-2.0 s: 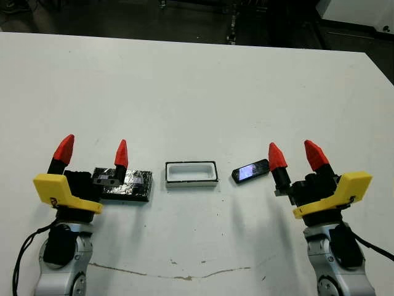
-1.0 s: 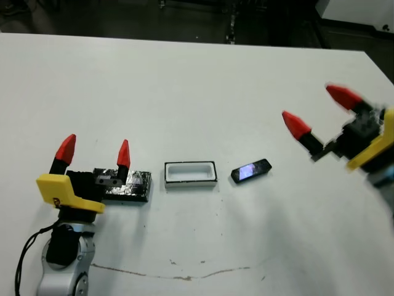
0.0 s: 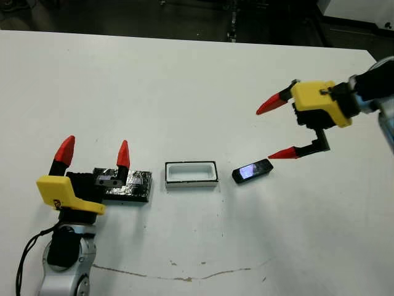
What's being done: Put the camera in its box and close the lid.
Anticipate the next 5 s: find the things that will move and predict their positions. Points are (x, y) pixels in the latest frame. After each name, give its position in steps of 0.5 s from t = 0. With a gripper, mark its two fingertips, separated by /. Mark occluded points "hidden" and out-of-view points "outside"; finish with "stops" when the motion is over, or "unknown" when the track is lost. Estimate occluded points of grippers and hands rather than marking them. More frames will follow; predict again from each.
small black camera: (252, 171) (252, 171) (252, 171) (252, 171) (252, 171) (252, 171) (251, 167) (253, 143) (224, 126) (196, 139) (190, 149)
right gripper: (268, 157)/(257, 113) (259, 176)/(241, 138) (258, 182)/(239, 147) (258, 188)/(240, 154) (257, 190)/(241, 161) (251, 182)/(244, 165) (248, 175)/(243, 160) (246, 150)/(246, 136) (217, 134)/(217, 118) (189, 147)/(189, 130) (183, 157)/(183, 141)

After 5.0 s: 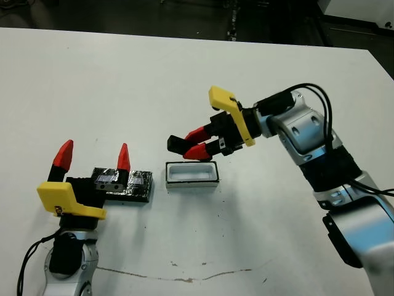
small black camera: (190, 149) (188, 158) (189, 163) (191, 165) (194, 166) (194, 167) (195, 168) (194, 169) (194, 170) stops
right gripper: (183, 157)/(183, 141) (180, 166)/(181, 150) (182, 171)/(182, 155) (183, 173)/(184, 157) (187, 173)/(187, 158) (188, 175)/(188, 160) (189, 177)/(188, 161) (189, 178)/(188, 162) (189, 178)/(188, 162) (193, 182)/(192, 163) (199, 185)/(195, 154)

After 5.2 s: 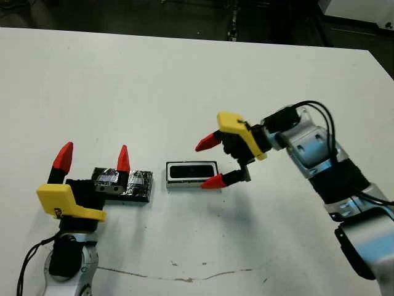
left gripper: (71, 142)/(124, 145) (73, 143)/(126, 146) (74, 139)/(127, 145) (73, 125)/(127, 139) (81, 120)/(126, 144) (103, 128)/(125, 162) (125, 137)/(124, 180) (135, 146)/(124, 193) (137, 157)/(126, 203) (139, 162)/(130, 204) (138, 168)/(128, 209)
right gripper: (201, 186)/(196, 150) (220, 147)/(231, 112) (245, 130)/(262, 102) (278, 146)/(287, 134) (298, 156)/(302, 154) (297, 157)/(301, 155) (296, 158)/(300, 156) (295, 159)/(300, 157) (295, 160)/(299, 158) stops

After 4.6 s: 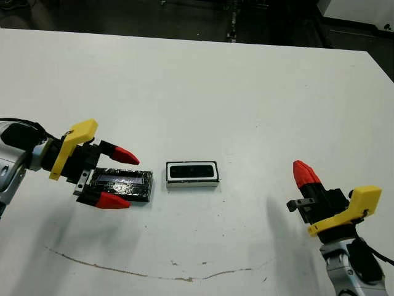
glossy black box lid: (120, 184) (120, 184) (120, 184) (120, 184) (120, 184) (120, 184) (121, 183) (124, 178) (131, 169) (138, 160) (147, 161)
left gripper: (139, 163)/(130, 205) (138, 169)/(127, 210) (137, 165)/(129, 206) (138, 163)/(130, 204) (138, 162)/(132, 202) (136, 164)/(131, 204) (133, 167)/(131, 201) (133, 164)/(136, 191) (139, 155)/(143, 181) (144, 145)/(151, 171) (152, 147)/(161, 172)

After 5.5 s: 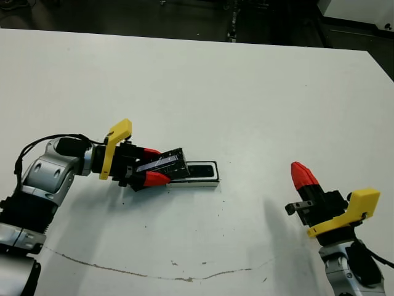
glossy black box lid: (158, 170) (163, 170) (168, 170) (176, 170) (188, 171) (194, 171) (199, 171) (201, 174) (200, 175) (194, 174) (191, 174)
left gripper: (163, 155)/(171, 180) (167, 155)/(175, 181) (172, 155)/(180, 182) (181, 156)/(188, 183) (193, 157)/(198, 185) (199, 157)/(205, 184) (205, 157)/(210, 185) (209, 156)/(211, 188) (209, 153)/(210, 190) (193, 156)/(196, 197) (159, 165)/(165, 205)

